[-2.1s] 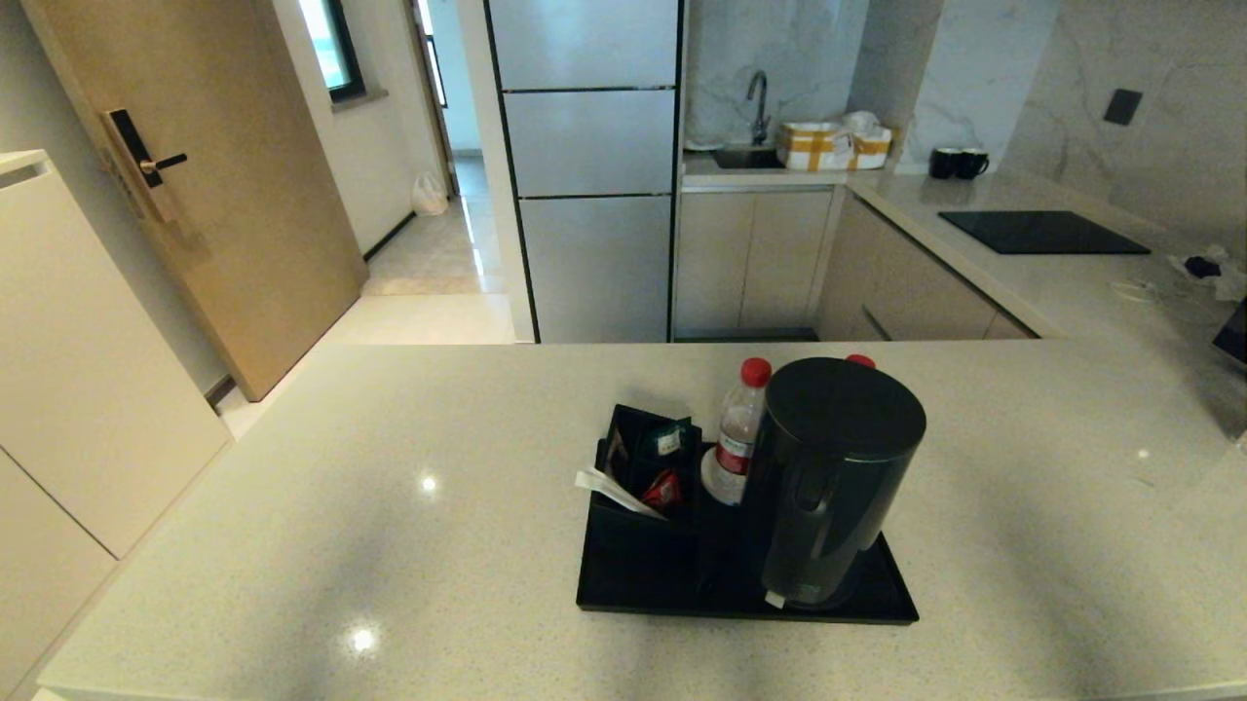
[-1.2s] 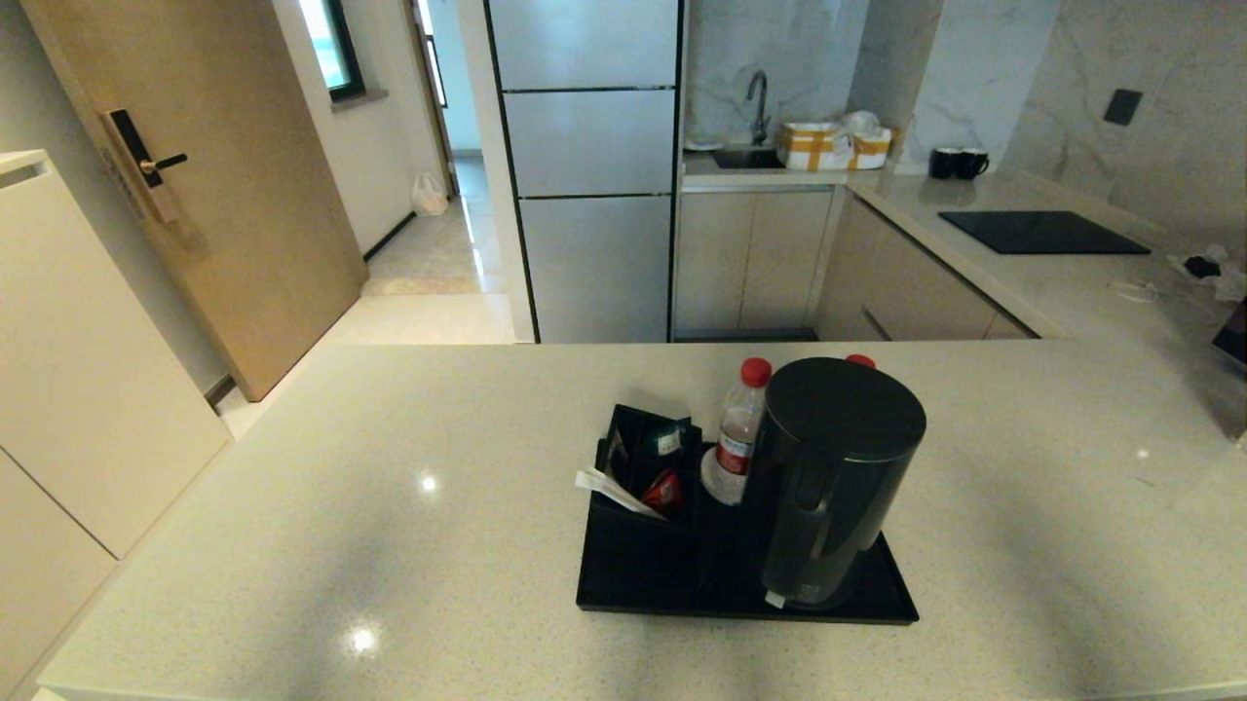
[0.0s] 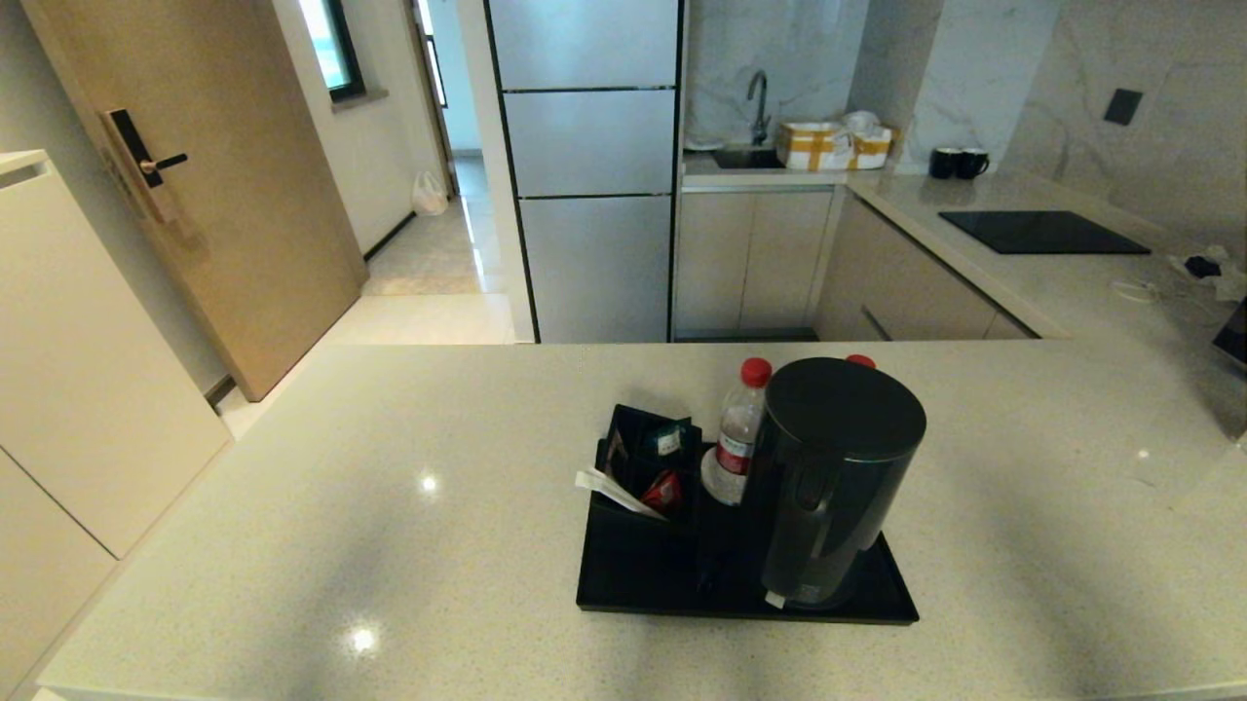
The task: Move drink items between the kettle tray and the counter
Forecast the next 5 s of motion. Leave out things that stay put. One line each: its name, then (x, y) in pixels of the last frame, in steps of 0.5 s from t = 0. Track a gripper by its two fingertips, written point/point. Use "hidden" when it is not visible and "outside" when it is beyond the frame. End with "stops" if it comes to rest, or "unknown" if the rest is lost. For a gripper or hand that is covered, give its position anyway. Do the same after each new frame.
robot's right gripper: outside outside outside (1061, 635)/(1062, 633) (972, 607)/(984, 561) (884, 678)/(887, 581) (823, 663)/(831, 559) (737, 566)/(766, 482) (700, 544)/(734, 467) (704, 560)/(738, 481) (698, 589)/(736, 504)

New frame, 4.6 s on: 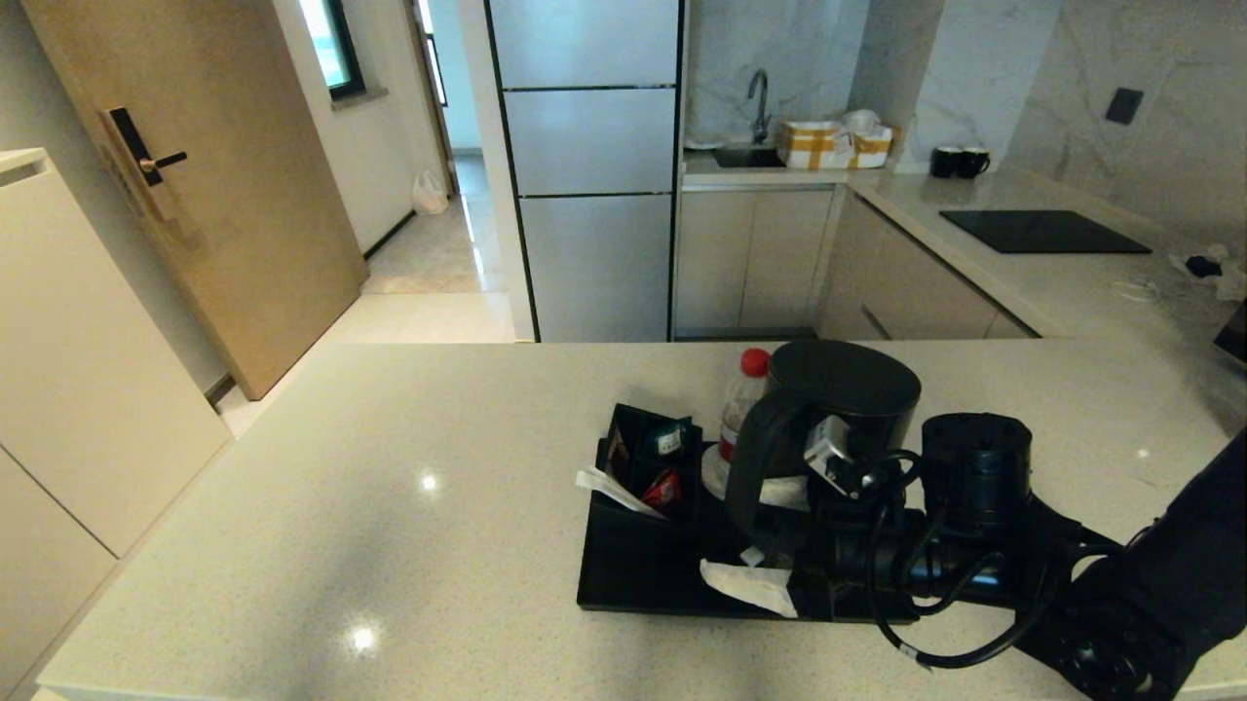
black electric kettle: (824, 463) (826, 474) (819, 473) (815, 472) (816, 474) (820, 476) (835, 469) (859, 468) (927, 485) (957, 474) (998, 428)
robot's right gripper: (704, 561)/(738, 482) (696, 591)/(735, 506) (689, 597)/(731, 514) (672, 582)/(718, 503) (688, 568)/(711, 527) (727, 578)/(739, 555) (775, 575)/(788, 554) (819, 554)/(832, 536) (846, 545)/(857, 529) (853, 510)/(864, 493) (871, 465)/(883, 450)

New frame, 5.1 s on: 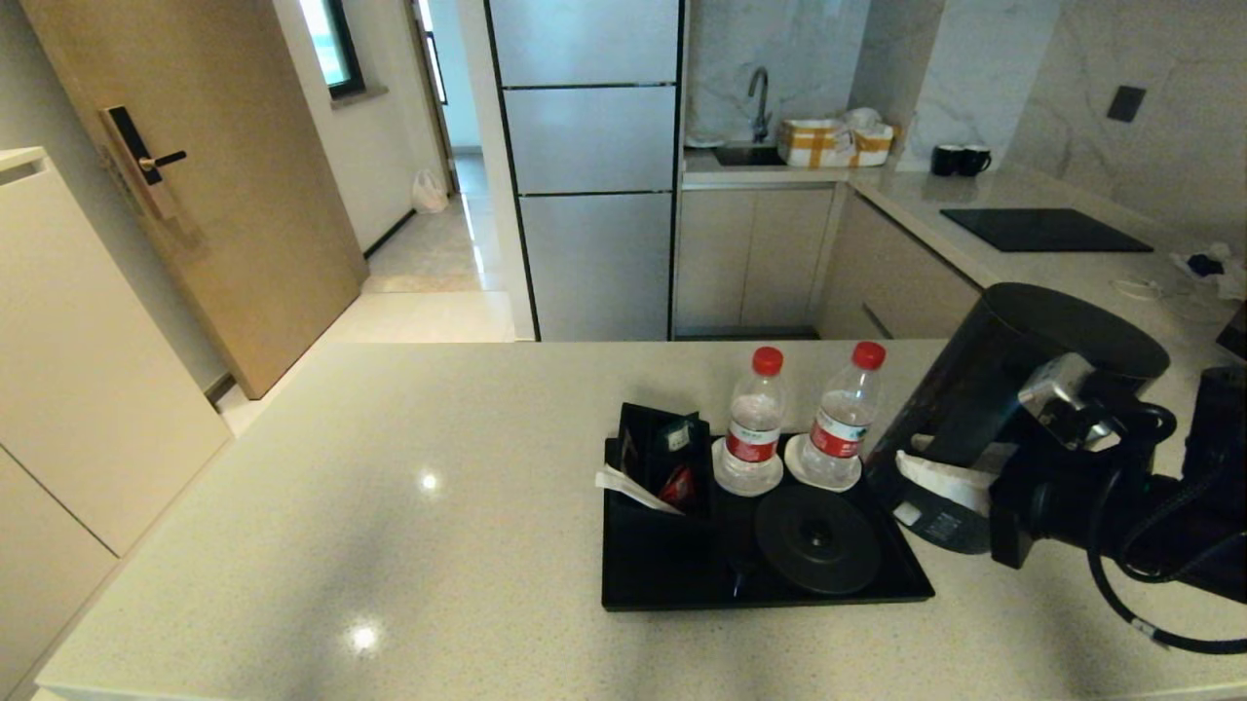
black electric kettle: (1009, 415) (1097, 416) (1146, 436) (1145, 453) (1136, 458) (1132, 458) (1138, 459) (1143, 458) (1147, 458) (1156, 458) (1162, 458)
robot's right gripper: (896, 454)/(908, 439) (984, 430)/(999, 418) (1032, 432)/(1048, 422) (1024, 452)/(1040, 444) (1006, 491)/(1021, 484) (1006, 494)/(1021, 488) (1011, 486)/(1026, 479) (1001, 493)/(1041, 476) (999, 494)/(1063, 471) (1020, 499)/(1093, 475) (1034, 509)/(1103, 482)

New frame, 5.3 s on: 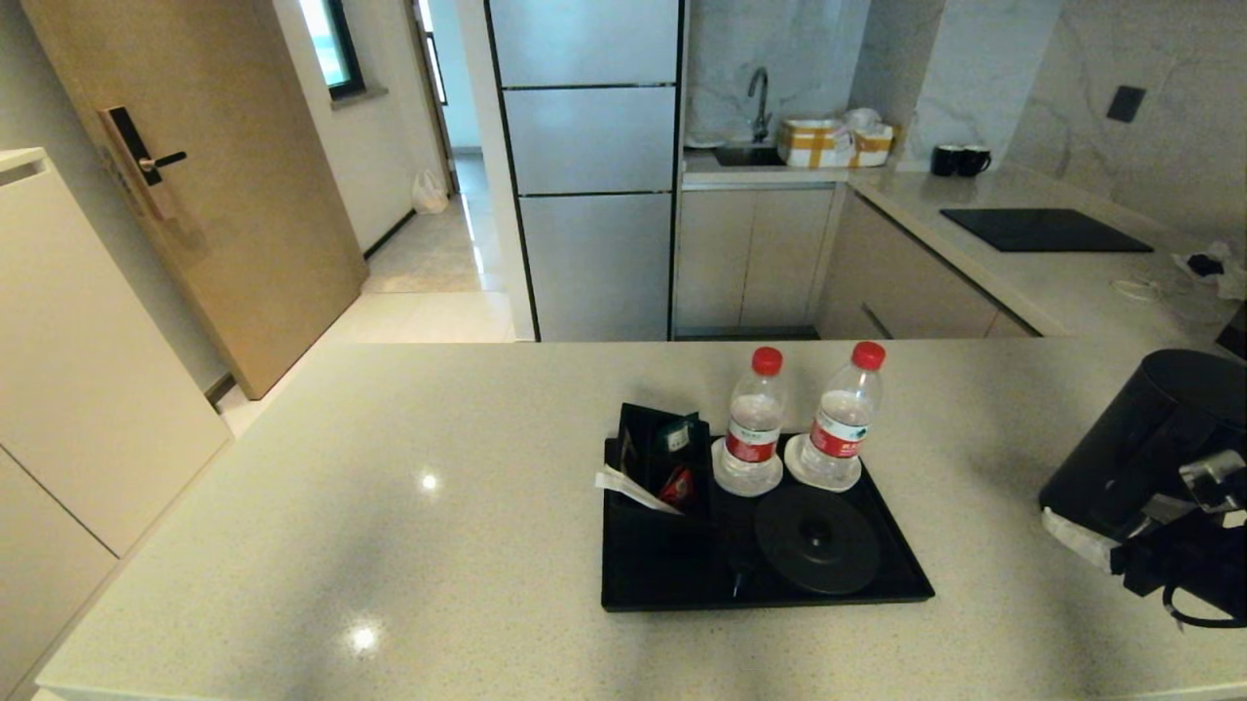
robot's right gripper: (1036, 509)/(1103, 480) (1051, 508)/(1116, 478) (1060, 511)/(1123, 480) (1072, 511)/(1135, 481) (1091, 515)/(1154, 484) (1103, 513)/(1168, 483) (1128, 515)/(1195, 486) (1171, 523)/outside (1227, 526)/outside outside outside

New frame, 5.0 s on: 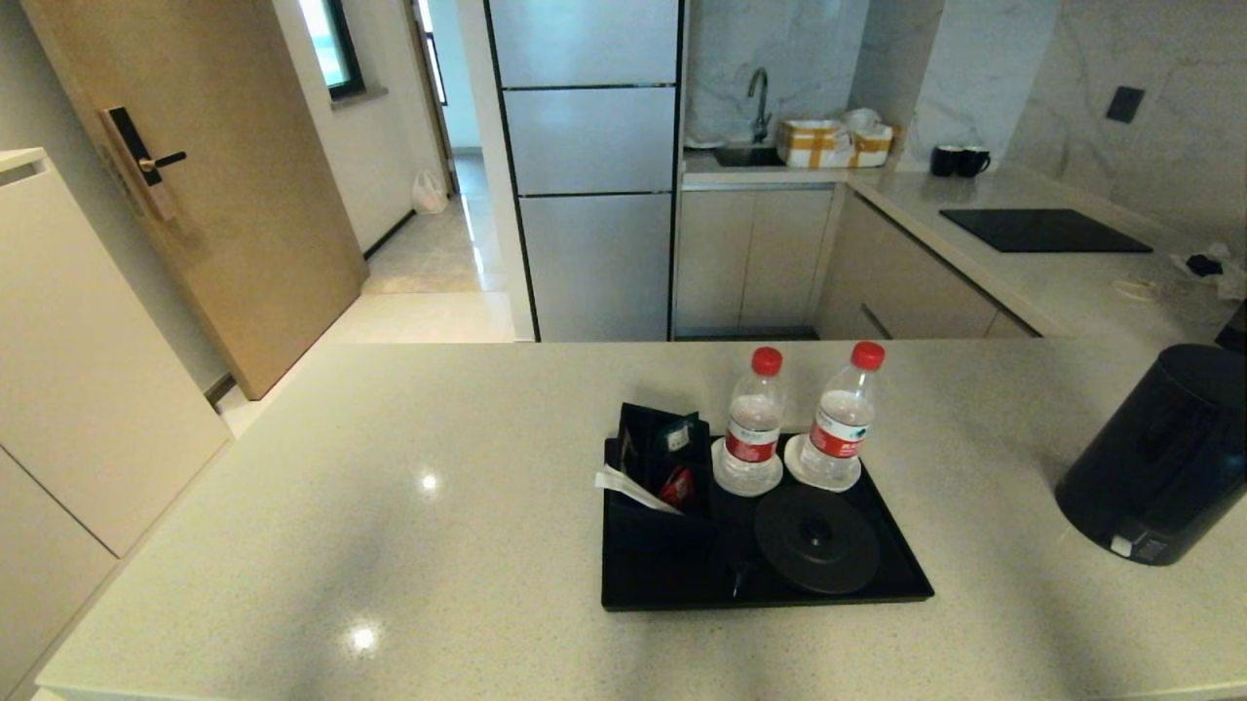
robot's right gripper: outside outside (1129, 439)/(1178, 440) (1014, 493)/(1050, 469) (993, 465)/(995, 464) (935, 449)/(937, 448) (892, 457)/(912, 447) (868, 459)/(922, 441) (833, 476)/(896, 456) (823, 445)/(891, 427) (818, 432)/(887, 415)

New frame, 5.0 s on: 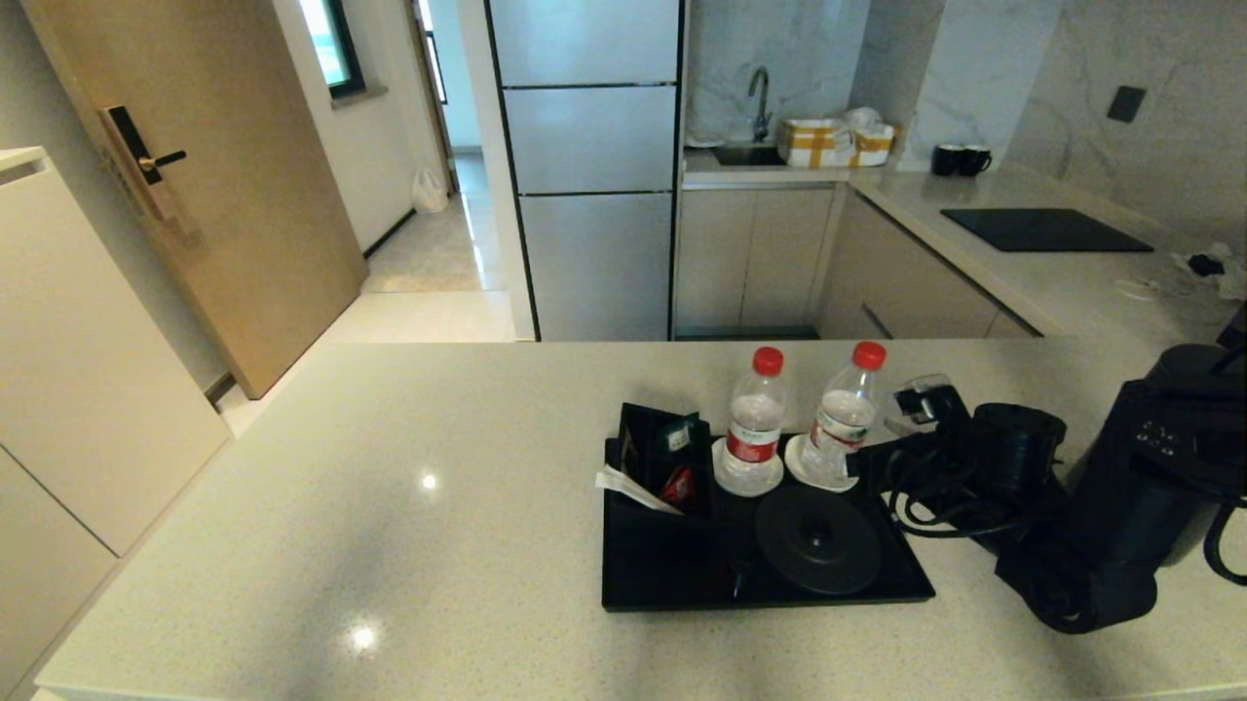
water bottle with red cap: (842, 417) (842, 417) (842, 417) (847, 417) (853, 417) (866, 408) (929, 381) (947, 385) (954, 394) (949, 410) (951, 413)
robot's right gripper: (818, 432)/(887, 415) (814, 430)/(883, 412) (809, 419)/(878, 402) (809, 420)/(877, 404) (826, 416)/(861, 408) (837, 411)/(872, 403) (893, 385)/(933, 378) (932, 378)/(973, 374) (925, 394)/(965, 391) (923, 411)/(961, 409) (920, 419)/(963, 417)

